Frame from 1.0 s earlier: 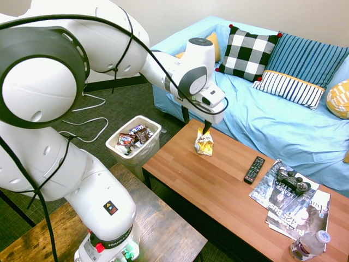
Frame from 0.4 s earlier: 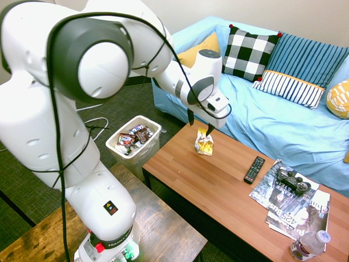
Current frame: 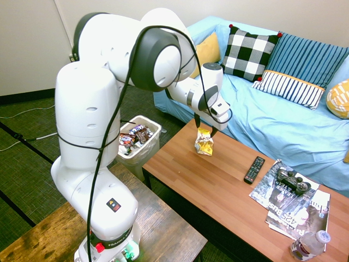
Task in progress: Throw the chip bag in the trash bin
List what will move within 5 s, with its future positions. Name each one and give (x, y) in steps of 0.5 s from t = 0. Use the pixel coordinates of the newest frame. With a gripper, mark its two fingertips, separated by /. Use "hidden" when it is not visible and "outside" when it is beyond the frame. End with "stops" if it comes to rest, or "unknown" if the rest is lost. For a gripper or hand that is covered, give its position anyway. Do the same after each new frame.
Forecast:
yellow chip bag: (204, 142) (204, 143) (203, 142) (204, 143) (206, 144) (208, 142) (205, 131) (182, 112) (152, 114) (145, 120) (139, 126)
gripper: (211, 135)/(199, 126) (216, 139)/(206, 130) (211, 145)/(202, 135) (210, 148)/(201, 137) (210, 147)/(204, 138) (211, 144)/(208, 140) (211, 129)/(211, 128) (185, 108)/(185, 108) (153, 110)/(153, 110) (137, 117)/(137, 117) (134, 120)/(134, 120)

